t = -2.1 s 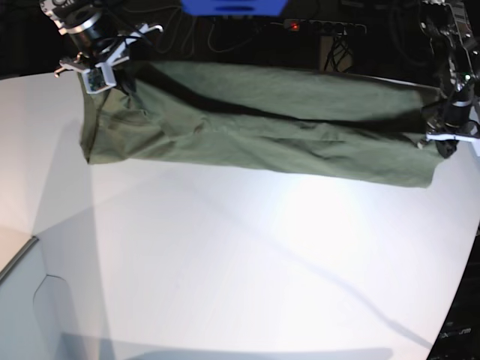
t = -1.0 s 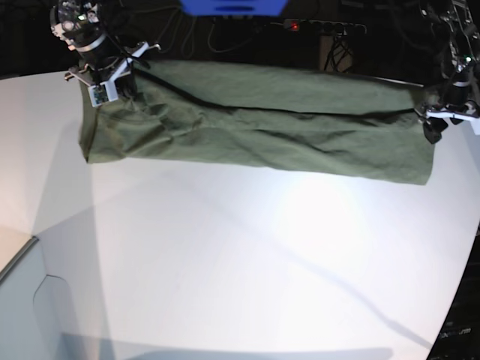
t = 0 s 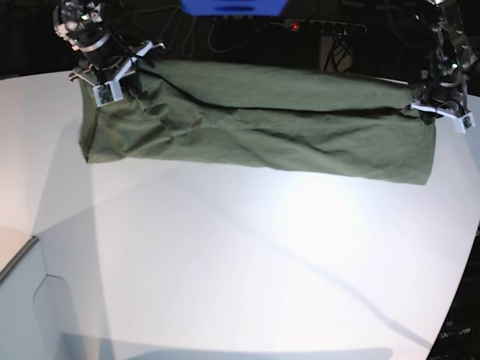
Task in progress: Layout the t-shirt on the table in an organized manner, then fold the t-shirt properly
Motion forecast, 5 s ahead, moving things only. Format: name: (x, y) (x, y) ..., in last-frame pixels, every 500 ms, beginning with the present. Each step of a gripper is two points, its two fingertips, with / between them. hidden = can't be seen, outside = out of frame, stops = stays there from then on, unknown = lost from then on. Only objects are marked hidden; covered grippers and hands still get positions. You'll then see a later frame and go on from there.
olive green t-shirt: (257, 120) (257, 121) (250, 123) (231, 124) (217, 121) (209, 120) (209, 121) (209, 121) (208, 122) (207, 123) (215, 126)
robot's left gripper: (434, 116)/(426, 120) (430, 123)/(428, 124) (431, 160)/(429, 160) (282, 143)/(280, 143) (226, 108)/(224, 106) (226, 110)/(218, 105) (234, 117)/(210, 96) (324, 146)/(296, 137) (373, 154)/(346, 152) (375, 142)/(349, 141) (374, 133)/(348, 131)
robot's right gripper: (138, 93)/(137, 93) (137, 99)/(136, 100) (141, 97)/(140, 97) (141, 100)/(140, 100) (141, 103)/(139, 103) (140, 106)/(139, 106) (136, 125)/(122, 129) (111, 132)/(83, 131) (116, 129)/(91, 128) (109, 133)/(107, 133) (124, 156)/(121, 156)

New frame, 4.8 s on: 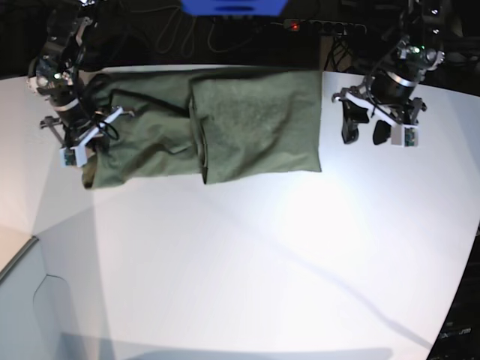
olive green t-shirt: (207, 124) (225, 128) (253, 131) (271, 130) (275, 128) (280, 128) (292, 128) stops
robot's left gripper: (374, 140)/(348, 138) (374, 130)/(349, 128) (374, 128)/(349, 126) (397, 124)/(372, 125) (376, 110)/(372, 110) (356, 125)/(356, 125) (357, 127)/(357, 127) (359, 124)/(359, 124) (359, 122)/(359, 122) (374, 133)/(374, 133) (392, 128)/(392, 128)
robot's right gripper: (106, 149)/(103, 149) (186, 141)/(183, 143) (266, 149)/(263, 151) (299, 140)/(296, 142) (301, 140)/(299, 142) (316, 133)/(313, 136) (334, 131)/(331, 134) (347, 131)/(344, 134) (354, 137)/(335, 161) (292, 142)/(270, 162) (327, 73)/(314, 98)

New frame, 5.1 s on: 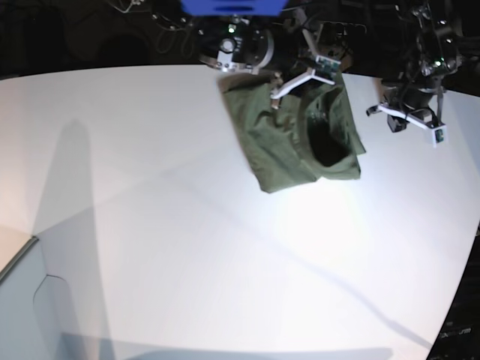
olive green t-shirt: (294, 127) (296, 126) (296, 126) (289, 129) (280, 133) (279, 133) (279, 133) (281, 132) (289, 129) stops
robot's left gripper: (394, 128)/(393, 128) (397, 136)/(397, 136) (412, 120)/(412, 120) (350, 132)/(350, 132) (338, 181)/(338, 181) (362, 168)/(361, 168) (353, 178)/(328, 185) (333, 177)/(332, 178) (351, 156)/(349, 157) (353, 143)/(344, 148) (359, 151)/(358, 152)
robot's right gripper: (337, 48)/(329, 75) (333, 53)/(324, 80) (288, 151)/(267, 172) (276, 156)/(255, 175) (241, 170)/(218, 186) (255, 171)/(231, 187) (253, 170)/(230, 186) (250, 170)/(227, 186) (249, 162)/(227, 177) (250, 166)/(227, 182) (264, 178)/(241, 193)

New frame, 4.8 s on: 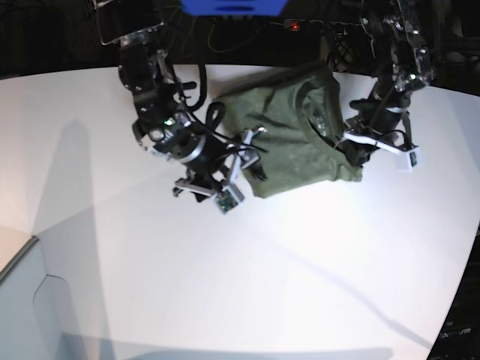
olive green t-shirt: (288, 129) (289, 127) (289, 126) (289, 126) (288, 128) (285, 132) (273, 142) (238, 150) (215, 161) (202, 157) (193, 154)
robot's left gripper: (356, 160)/(355, 160) (352, 132)/(351, 133) (347, 126)/(346, 126) (348, 131)/(347, 132) (363, 134)/(345, 142) (345, 103)/(323, 114) (320, 140)/(308, 146) (270, 174)/(265, 172) (214, 200)/(212, 195) (189, 192)/(188, 184) (190, 248)/(184, 220)
robot's right gripper: (261, 178)/(238, 194) (273, 174)/(250, 190) (279, 176)/(275, 179) (274, 173)/(273, 174) (241, 207)/(239, 208) (210, 204)/(208, 205) (203, 200)/(202, 200) (143, 211)/(141, 211) (86, 196)/(84, 196) (85, 182)/(84, 182) (82, 186)/(81, 186)

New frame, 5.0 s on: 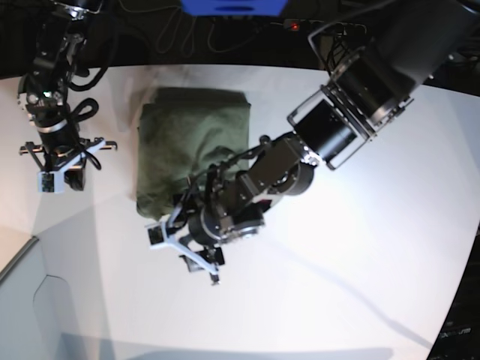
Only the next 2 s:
robot's left gripper: (191, 252)/(185, 224) (306, 285)/(285, 263) (454, 170)/(440, 168) (438, 61)/(438, 61) (352, 17)/(352, 17)
robot's right gripper: (82, 187)/(80, 187) (120, 169)/(118, 169) (162, 138)/(161, 138) (116, 129)/(114, 129) (136, 21)/(135, 21)

